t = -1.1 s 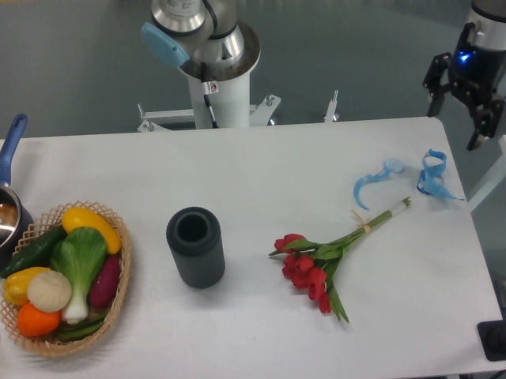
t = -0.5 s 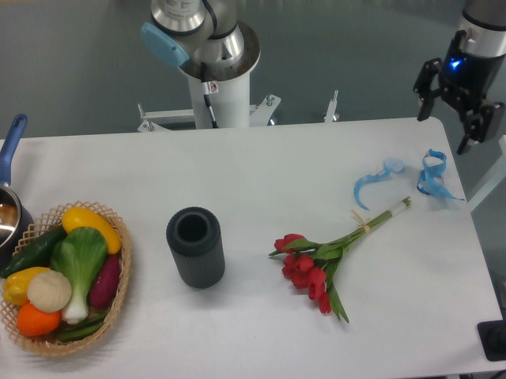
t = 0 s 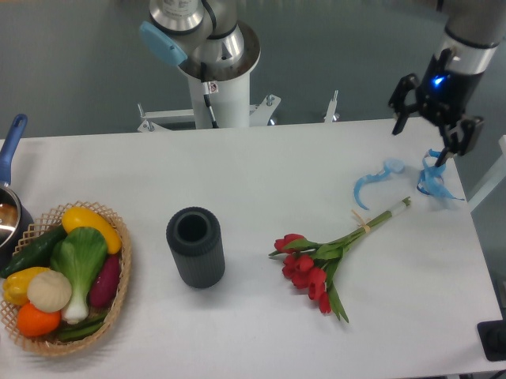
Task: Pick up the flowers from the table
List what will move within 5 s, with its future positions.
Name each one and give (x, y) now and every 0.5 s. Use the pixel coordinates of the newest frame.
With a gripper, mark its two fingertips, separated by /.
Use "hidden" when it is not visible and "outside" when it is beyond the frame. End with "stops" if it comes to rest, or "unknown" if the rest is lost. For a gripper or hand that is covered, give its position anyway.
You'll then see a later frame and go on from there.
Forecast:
red tulip bouquet: (329, 257) (329, 257) (329, 257) (329, 257) (329, 257) (329, 257) (329, 256) (336, 256) (350, 253) (347, 237) (333, 212)
gripper: (441, 159)/(400, 132) (395, 205)/(358, 177) (376, 230)/(342, 202) (364, 249)/(333, 220) (354, 257)/(325, 227) (349, 261)/(321, 232) (339, 259)/(323, 241) (340, 257)/(329, 245) (365, 253)/(355, 245) (359, 242)/(342, 235) (341, 220)/(322, 210)

